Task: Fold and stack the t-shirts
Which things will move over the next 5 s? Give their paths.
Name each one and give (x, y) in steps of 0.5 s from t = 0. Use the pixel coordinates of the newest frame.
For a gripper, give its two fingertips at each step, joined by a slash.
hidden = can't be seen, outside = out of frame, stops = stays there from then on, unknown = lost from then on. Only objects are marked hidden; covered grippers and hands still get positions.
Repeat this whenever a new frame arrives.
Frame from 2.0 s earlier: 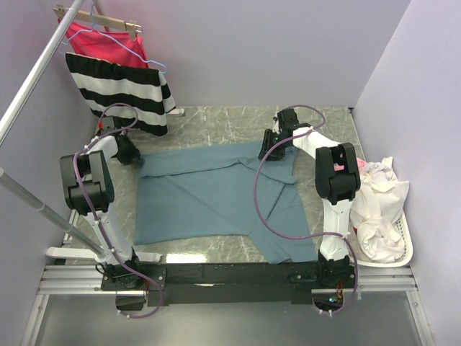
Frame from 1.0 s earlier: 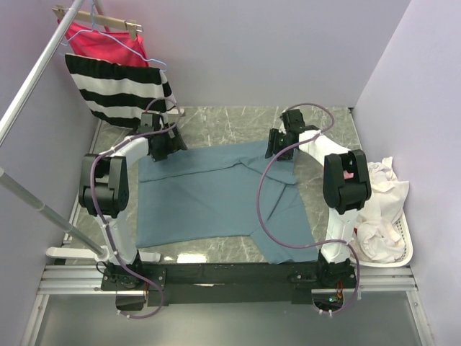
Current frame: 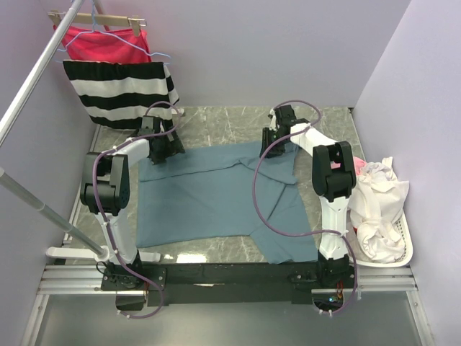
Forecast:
blue t-shirt: (227, 197) (227, 197) (226, 197) (226, 197) (225, 196) (216, 185) stops
robot's left gripper: (165, 161)/(184, 152) (165, 161)/(184, 152) (166, 160)/(184, 151) (165, 160)/(184, 151) (163, 158)/(181, 148) (159, 140)/(177, 131) (166, 149)/(185, 142) (147, 184)/(168, 173) (141, 174)/(161, 162) (133, 212)/(153, 197) (121, 216)/(137, 197)
robot's right gripper: (260, 157)/(266, 157) (263, 161)/(263, 161) (247, 185)/(251, 184) (265, 157)/(277, 158) (273, 147)/(282, 150) (266, 135)/(274, 139) (277, 119)/(290, 123) (269, 190)/(283, 194) (272, 201)/(285, 206) (277, 226)/(291, 231) (279, 243)/(293, 249)

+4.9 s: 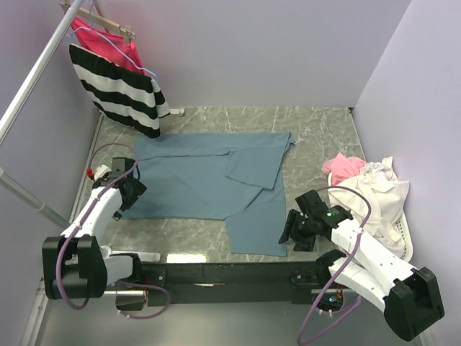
blue t-shirt: (213, 185) (214, 184) (215, 184) (222, 184) (230, 188) (230, 187) (225, 180) (222, 174) stops
robot's left gripper: (120, 214)/(137, 195) (127, 220)/(138, 207) (138, 210)/(138, 210) (152, 208)/(152, 208) (153, 206)/(153, 206) (151, 203)/(151, 203) (148, 181)/(148, 181) (153, 177)/(153, 177) (150, 178)/(151, 178) (142, 180)/(150, 174) (135, 162)/(146, 153)
robot's right gripper: (279, 242)/(293, 249) (275, 248)/(285, 252) (280, 244)/(280, 244) (292, 239)/(292, 239) (305, 241)/(305, 241) (295, 231)/(295, 231) (295, 194)/(295, 194) (282, 160)/(282, 160) (297, 162)/(297, 162) (293, 152)/(298, 153) (284, 145)/(292, 148)

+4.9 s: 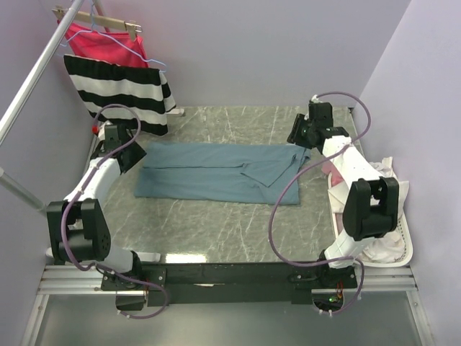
blue t-shirt: (221, 173) (221, 173) (222, 173) (222, 173) (222, 172) (223, 172) (222, 173) (222, 171) (228, 172) (229, 178) (224, 187)
robot's left gripper: (132, 164)/(142, 154) (166, 166)/(175, 159) (166, 178)/(175, 171) (165, 180)/(174, 173) (158, 180)/(169, 173) (158, 179)/(169, 173) (164, 157)/(178, 149) (173, 169)/(186, 162) (183, 179)/(193, 174) (202, 221)/(216, 219) (221, 134)/(237, 132)
robot's right gripper: (287, 140)/(296, 143) (279, 187)/(288, 190) (288, 198)/(303, 203) (296, 200)/(296, 200) (310, 187)/(310, 187) (311, 182)/(325, 186) (277, 170)/(289, 175) (273, 178)/(285, 183) (273, 157)/(284, 161) (261, 137)/(272, 140) (278, 117)/(293, 120)

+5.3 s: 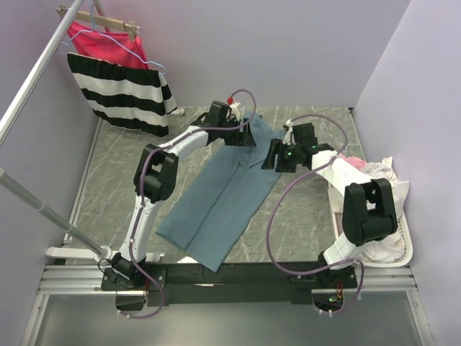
blue t-shirt: (221, 192) (222, 191) (230, 194) (237, 193) (243, 191) (241, 193) stops
robot's left gripper: (244, 145)/(256, 145) (252, 149)/(262, 150) (237, 148)/(244, 147) (224, 143)/(235, 141) (211, 132)/(222, 130) (211, 128)/(222, 125) (210, 128)/(222, 125) (199, 121)/(211, 118) (190, 156)/(202, 152) (188, 167)/(200, 163) (189, 166)/(200, 163)
robot's right gripper: (262, 167)/(274, 169) (232, 192)/(244, 194) (244, 189)/(258, 192) (255, 173)/(270, 174) (241, 193)/(254, 193) (229, 217)/(240, 217) (231, 197)/(245, 195) (243, 139)/(254, 141) (242, 146)/(252, 148) (244, 142)/(247, 142) (240, 140)/(240, 140)

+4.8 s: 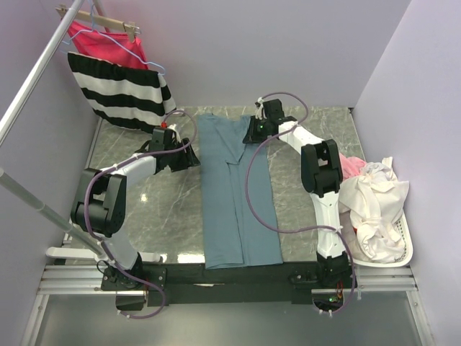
blue t-shirt: (238, 193) (238, 195) (238, 193) (238, 193) (238, 194) (238, 194) (238, 194) (238, 192) (235, 178) (235, 166) (235, 165)
robot's left gripper: (188, 167)/(200, 163) (190, 166)/(201, 163) (190, 169)/(201, 165) (198, 187)/(211, 184) (197, 232)/(212, 230) (195, 259)/(210, 256) (206, 259)/(218, 256) (209, 259)/(209, 259) (216, 222)/(216, 222) (210, 179)/(210, 179) (191, 177)/(214, 172)
robot's right gripper: (244, 142)/(244, 142) (218, 143)/(218, 143) (228, 156)/(240, 156) (257, 167)/(271, 168) (262, 221)/(278, 223) (269, 243)/(285, 247) (268, 251)/(281, 256) (275, 253)/(275, 253) (267, 219)/(267, 219) (260, 174)/(261, 174) (262, 158)/(275, 159)

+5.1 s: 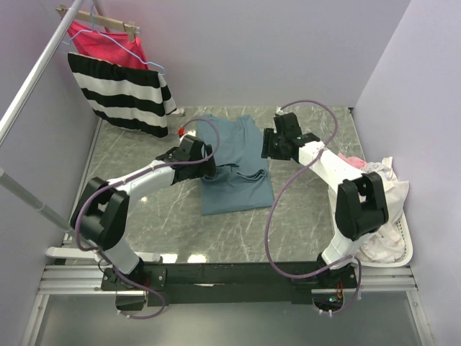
robot's left gripper: (192, 175)/(215, 170) (211, 179)/(231, 175) (217, 185)/(235, 181) (215, 171)/(235, 169) (217, 168)/(236, 167) (217, 183)/(236, 182) (210, 177)/(229, 175) (198, 170)/(219, 167) (190, 203)/(210, 199) (206, 210)/(216, 207) (210, 212)/(211, 212)
robot's right gripper: (262, 155)/(275, 157) (250, 177)/(259, 177) (240, 186)/(249, 186) (241, 176)/(250, 176) (242, 161)/(252, 162) (250, 161)/(262, 162) (259, 171)/(270, 173) (268, 175)/(283, 178) (264, 194)/(278, 198) (257, 195)/(268, 200) (262, 203)/(262, 203)

